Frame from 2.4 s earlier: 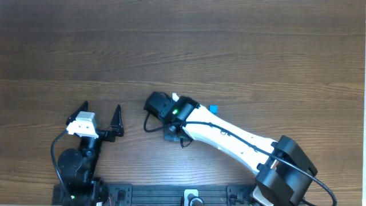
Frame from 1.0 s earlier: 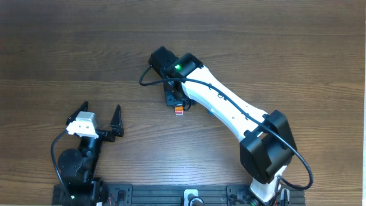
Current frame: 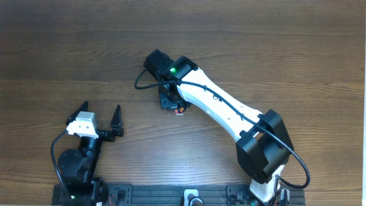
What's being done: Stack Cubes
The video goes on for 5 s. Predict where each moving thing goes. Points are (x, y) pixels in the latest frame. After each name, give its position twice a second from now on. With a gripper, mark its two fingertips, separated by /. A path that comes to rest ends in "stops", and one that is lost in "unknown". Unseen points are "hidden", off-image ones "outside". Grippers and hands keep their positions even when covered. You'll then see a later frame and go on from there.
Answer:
robot's right gripper: (175, 104)/(180, 103) (175, 104)/(180, 103) (176, 103)/(181, 102) (175, 104)/(182, 103) (172, 104)/(185, 102) (168, 103)/(195, 99) (202, 94)/(232, 94) (206, 104)/(232, 106) (205, 108)/(227, 109) (206, 112)/(223, 114) (207, 111)/(219, 112)

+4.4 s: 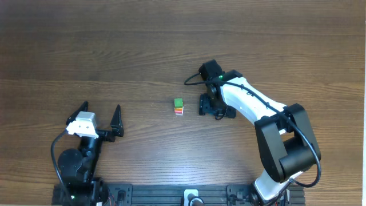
robot's right gripper: (206, 112)/(224, 114) (207, 111)/(220, 112) (209, 111)/(216, 111) (211, 111)/(215, 111) (210, 98)/(215, 98) (187, 96)/(192, 95) (181, 100)/(186, 99) (177, 103)/(182, 102) stops

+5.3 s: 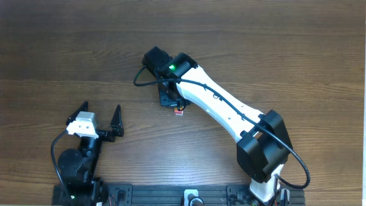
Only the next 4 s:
robot's right gripper: (175, 102)/(180, 101) (172, 102)/(184, 101) (163, 96)/(190, 91) (223, 46)/(253, 47) (252, 64)/(288, 64) (255, 93)/(290, 93) (250, 106)/(281, 106) stops

